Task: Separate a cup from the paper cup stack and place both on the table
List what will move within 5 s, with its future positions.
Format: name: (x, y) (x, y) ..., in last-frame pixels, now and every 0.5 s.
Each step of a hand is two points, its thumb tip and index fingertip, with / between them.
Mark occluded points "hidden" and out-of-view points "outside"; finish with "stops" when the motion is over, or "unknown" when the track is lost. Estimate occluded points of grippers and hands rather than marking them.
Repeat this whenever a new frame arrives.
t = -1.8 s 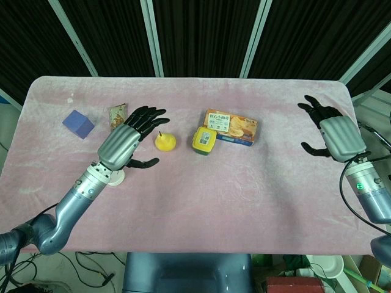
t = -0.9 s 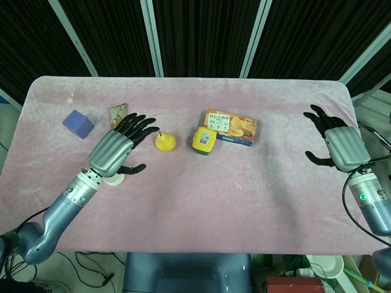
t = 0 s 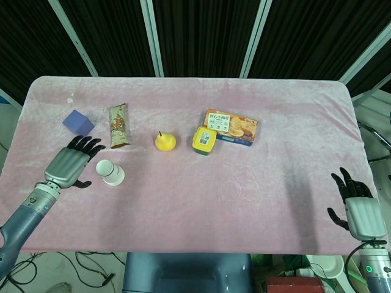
white paper cup stack: (111, 173) (111, 173) (111, 173) (111, 173) (111, 171) (115, 168) (143, 155) (181, 142) (200, 141) (207, 144) (210, 146)
white paper cup: (112, 174) (112, 174) (112, 174) (112, 174) (112, 173) (117, 169) (147, 156) (186, 143) (205, 142) (213, 145) (215, 148)
left robot hand: (91, 183)/(105, 147) (102, 184)/(115, 151) (110, 185)/(122, 156) (112, 183)/(124, 161) (112, 180)/(120, 162) (115, 174)/(121, 160) (140, 159)/(144, 144) (175, 143)/(181, 129) (192, 139)/(199, 128) (200, 142)/(206, 131) (203, 143)/(209, 134)
right robot hand: (328, 209)/(332, 174) (329, 209)/(334, 174) (331, 209)/(336, 174) (332, 208)/(337, 173) (333, 208)/(339, 173) (333, 205)/(340, 170) (328, 187)/(337, 150) (311, 161)/(315, 127) (277, 152)/(275, 123) (246, 153)/(241, 130) (233, 154)/(230, 141)

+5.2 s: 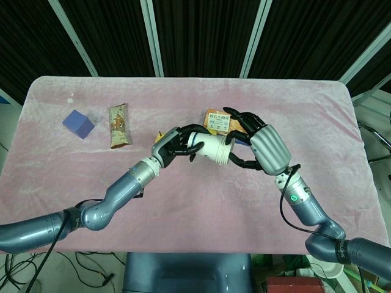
white paper cup stack: (210, 147) (212, 150) (210, 149) (210, 151) (208, 151) (199, 147) (185, 143) (159, 153) (126, 162) (127, 169) (127, 170)
white paper cup: (215, 148) (217, 151) (216, 151) (216, 154) (218, 157) (224, 159) (236, 161) (252, 177) (259, 192) stops
left robot hand: (203, 143)/(210, 134) (205, 146)/(213, 137) (204, 145)/(212, 136) (203, 145)/(211, 138) (201, 145)/(210, 138) (192, 140)/(201, 133) (179, 137)/(187, 129) (161, 153)/(163, 142) (134, 166)/(137, 155) (133, 172)/(137, 162) (132, 176)/(137, 161)
right robot hand: (229, 154)/(227, 144) (229, 159)/(224, 148) (228, 159)/(224, 149) (225, 160)/(222, 152) (228, 160)/(226, 152) (238, 159)/(236, 151) (250, 160)/(249, 153) (260, 173)/(259, 167) (258, 186)/(257, 181) (257, 187)/(254, 182) (260, 186)/(253, 174)

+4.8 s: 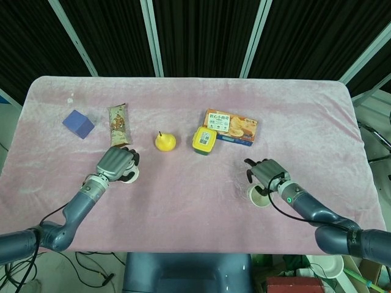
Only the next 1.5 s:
left robot hand: (134, 173)/(137, 164) (129, 179)/(138, 157) (117, 184)/(129, 151) (87, 186)/(90, 147)
right robot hand: (256, 187)/(251, 182) (265, 183)/(256, 163) (285, 178)/(275, 145) (336, 170)/(338, 131)

